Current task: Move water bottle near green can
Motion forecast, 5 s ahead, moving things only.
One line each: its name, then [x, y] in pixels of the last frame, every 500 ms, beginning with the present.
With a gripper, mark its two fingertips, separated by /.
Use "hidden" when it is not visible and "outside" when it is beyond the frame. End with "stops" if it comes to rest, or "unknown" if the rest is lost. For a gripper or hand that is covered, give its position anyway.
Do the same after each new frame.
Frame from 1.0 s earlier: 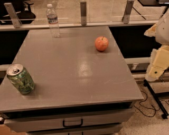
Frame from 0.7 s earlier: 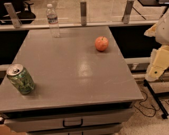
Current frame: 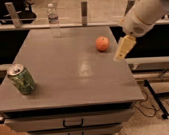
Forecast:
robot gripper: [116, 60]/[119, 24] [93, 48]/[99, 19] [81, 42]/[87, 17] [76, 41]/[83, 18] [68, 36]/[76, 17] [58, 30]/[66, 14] [48, 26]/[56, 12] [46, 24]/[52, 14] [44, 23]/[49, 16] [46, 20]/[49, 15] [46, 19]/[49, 14]

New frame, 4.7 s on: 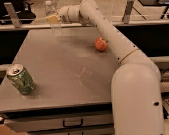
clear plastic water bottle: [53, 19] [53, 19] [49, 23] [41, 29] [32, 33] [27, 37] [29, 43] [32, 49] [34, 54] [36, 59] [36, 61]
robot gripper: [46, 19]/[49, 14] [46, 19]/[49, 14] [41, 23]/[45, 18] [33, 29]/[37, 23] [23, 33]/[27, 26] [16, 38]/[22, 30] [18, 43]/[24, 35] [21, 49]/[26, 41] [24, 55]/[29, 45] [26, 61]/[32, 49] [32, 68]/[36, 48]

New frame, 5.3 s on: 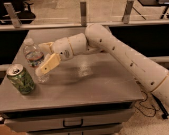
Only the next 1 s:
robot gripper: [38, 73]/[39, 46] [45, 60]/[51, 29] [59, 37]/[71, 0]

